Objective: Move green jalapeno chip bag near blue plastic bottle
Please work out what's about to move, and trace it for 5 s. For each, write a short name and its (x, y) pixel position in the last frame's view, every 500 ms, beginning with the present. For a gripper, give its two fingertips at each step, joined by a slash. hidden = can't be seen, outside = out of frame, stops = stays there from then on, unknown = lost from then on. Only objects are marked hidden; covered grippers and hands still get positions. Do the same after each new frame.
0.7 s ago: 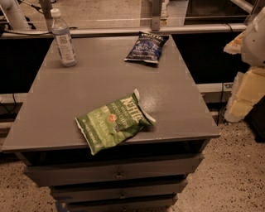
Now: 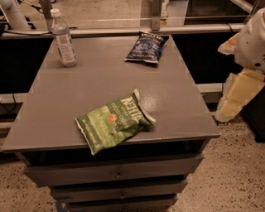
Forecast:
green jalapeno chip bag: (113, 123) (113, 123) (113, 123) (113, 123) (113, 123) (113, 123) (114, 118) (113, 117) (114, 116) (112, 107) (102, 85)
robot gripper with yellow fingers: (220, 118)/(219, 50) (186, 121)/(195, 58) (152, 123)/(170, 67) (127, 129)/(152, 78) (120, 141)/(146, 93) (116, 148)/(141, 103) (118, 140)/(139, 104) (119, 133)/(135, 107) (122, 127)/(132, 110) (122, 114)/(128, 103) (113, 89)/(120, 78)

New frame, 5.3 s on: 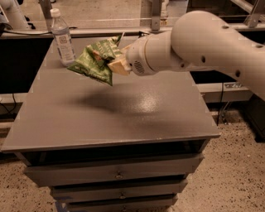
green jalapeno chip bag: (99, 60) (99, 58) (97, 58) (96, 55) (96, 53) (95, 51) (95, 52) (93, 55) stops
robot gripper with yellow fingers: (108, 65)/(115, 55) (108, 63)/(115, 53) (106, 62)/(113, 52) (104, 57)/(110, 48) (104, 55)/(108, 46) (103, 55)/(108, 46) (104, 55)/(109, 45) (100, 62)/(114, 38) (100, 65)/(119, 32) (109, 68)/(132, 32) (127, 79)/(147, 41)

